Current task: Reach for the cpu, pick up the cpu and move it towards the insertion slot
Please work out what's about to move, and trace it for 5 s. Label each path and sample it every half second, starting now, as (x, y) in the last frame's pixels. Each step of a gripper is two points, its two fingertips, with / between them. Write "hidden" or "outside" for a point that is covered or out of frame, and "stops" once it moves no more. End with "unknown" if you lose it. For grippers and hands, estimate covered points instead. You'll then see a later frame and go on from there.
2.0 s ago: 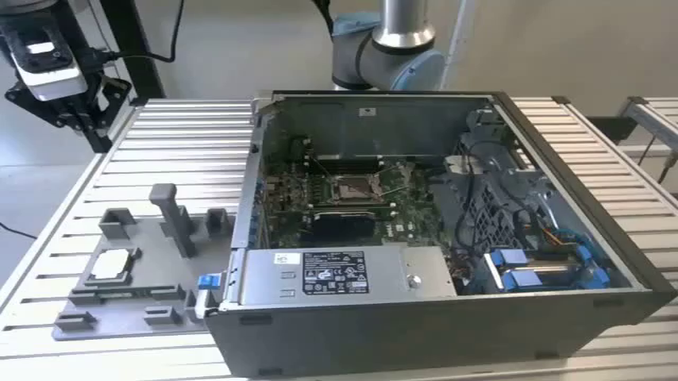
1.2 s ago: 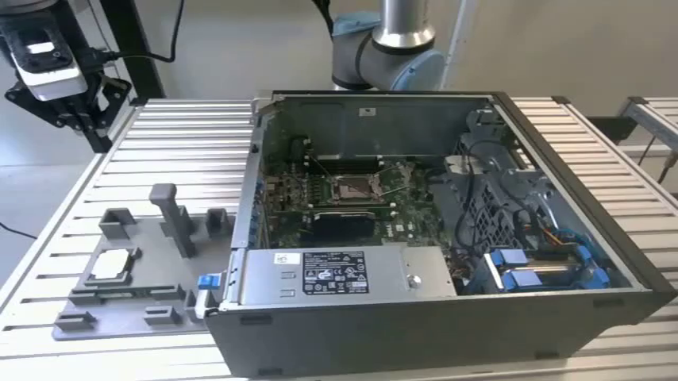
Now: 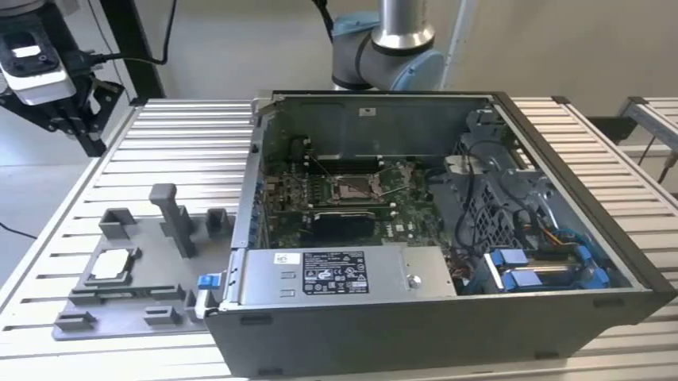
gripper: (92, 146)/(92, 146) (84, 155)/(84, 155) (79, 162)/(79, 162) (75, 164)/(75, 164) (72, 165)/(72, 165) (72, 165)/(72, 165) (104, 158)/(29, 158) stops

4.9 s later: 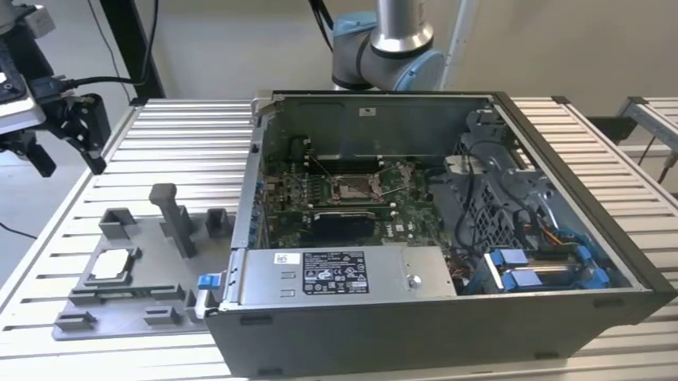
gripper: (104, 159)/(30, 160) (107, 164)/(33, 165) (109, 170)/(37, 170) (111, 176)/(39, 177) (112, 182)/(41, 183) (114, 187)/(44, 188) (116, 192)/(47, 193) (118, 197)/(49, 199) (119, 202)/(50, 204) (120, 207)/(52, 209) (120, 212)/(53, 214)

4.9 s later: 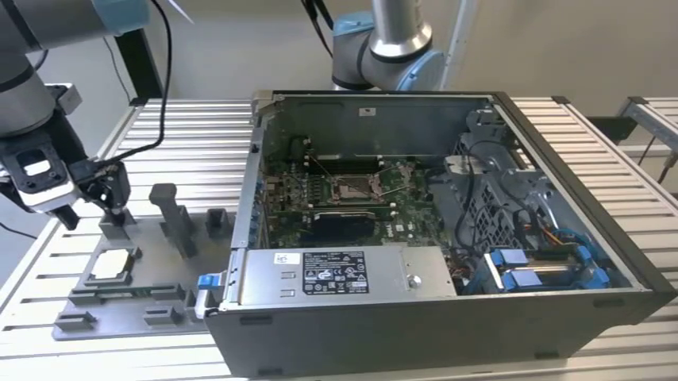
gripper: (120, 211)/(52, 213) (121, 216)/(53, 219) (122, 221)/(54, 224) (123, 225)/(56, 228) (124, 228)/(58, 231) (125, 230)/(60, 233) (126, 233)/(61, 236) (127, 236)/(63, 239) (127, 238)/(63, 241) (126, 242)/(62, 246) (126, 247)/(62, 250)

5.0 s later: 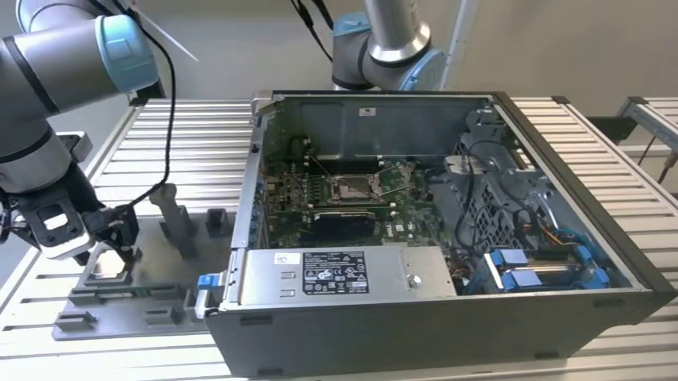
gripper: (126, 247)/(62, 250) (127, 248)/(64, 252) (128, 250)/(65, 253) (128, 251)/(65, 255) (128, 252)/(66, 255) (128, 252)/(66, 256) (129, 253)/(66, 256) (129, 253)/(66, 256) (117, 255)/(81, 258) (101, 259)/(101, 259) (101, 259)/(101, 259)

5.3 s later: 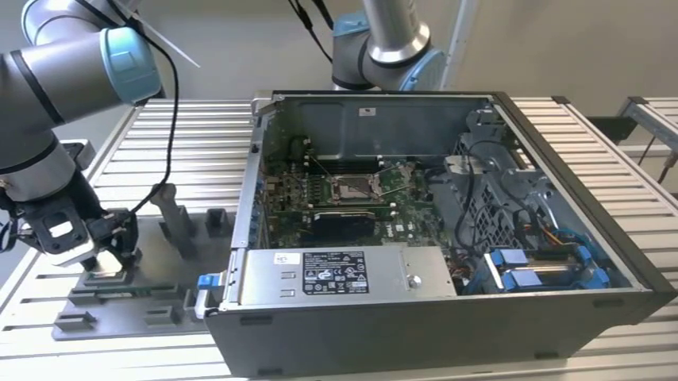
silver square CPU: (109, 261) (103, 254) (97, 247) (91, 240) (87, 235) (83, 229) (78, 223) (73, 217) (67, 210) (61, 203) (55, 196)
gripper: (100, 257)/(100, 257) (96, 251)/(96, 251) (90, 243)/(90, 243) (84, 234)/(84, 234) (78, 223)/(78, 223) (76, 221)/(76, 221) (75, 219)/(75, 219) (71, 213)/(71, 213) (67, 207)/(67, 207) (62, 200)/(62, 200) (57, 192)/(57, 192)

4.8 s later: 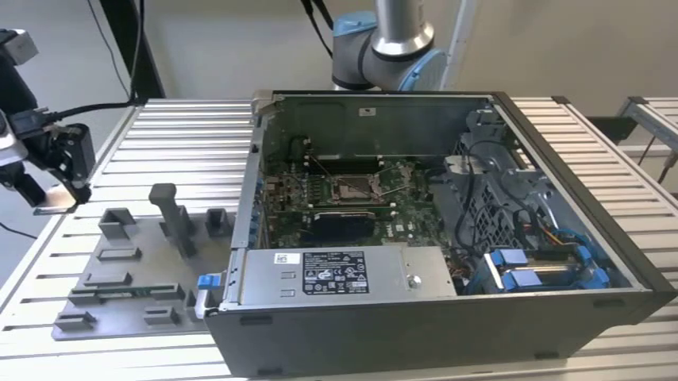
silver square CPU: (57, 199) (51, 190) (45, 182) (38, 173) (36, 170) (36, 169) (41, 169) (51, 169) (61, 168) (73, 168) (87, 167)
gripper: (59, 195)/(59, 195) (54, 187)/(54, 187) (48, 179)/(48, 179) (43, 170)/(43, 170) (40, 166)/(40, 166) (40, 166)/(40, 166) (44, 166)/(44, 166) (56, 166)/(56, 166) (67, 166)/(67, 166) (80, 166)/(80, 166) (92, 166)/(92, 166)

